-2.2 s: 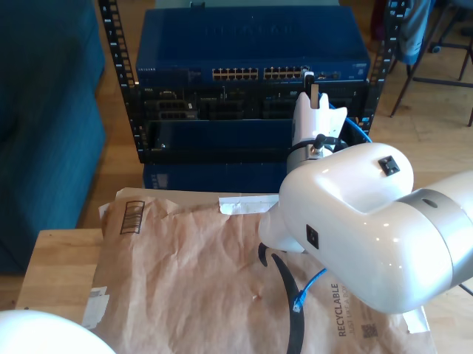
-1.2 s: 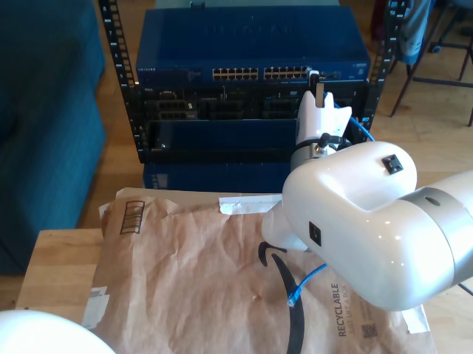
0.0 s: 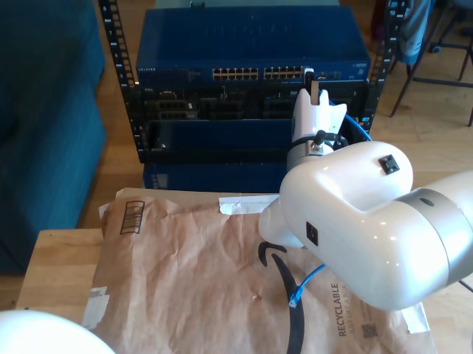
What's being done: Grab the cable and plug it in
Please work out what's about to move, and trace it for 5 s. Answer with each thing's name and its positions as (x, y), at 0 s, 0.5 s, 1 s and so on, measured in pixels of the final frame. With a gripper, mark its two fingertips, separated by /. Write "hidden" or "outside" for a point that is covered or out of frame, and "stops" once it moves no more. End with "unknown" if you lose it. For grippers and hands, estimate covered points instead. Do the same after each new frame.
blue ethernet cable: (349, 192) (348, 192) (348, 192) (348, 192) (345, 193) (341, 195) (338, 196) stops
robot's right gripper: (307, 76)/(307, 80) (306, 80)/(306, 84) (303, 75)/(302, 79) (302, 72)/(300, 84) (312, 73)/(309, 87) (314, 82)/(312, 96) (336, 93)/(331, 128) (458, 88)/(451, 135) outside outside outside

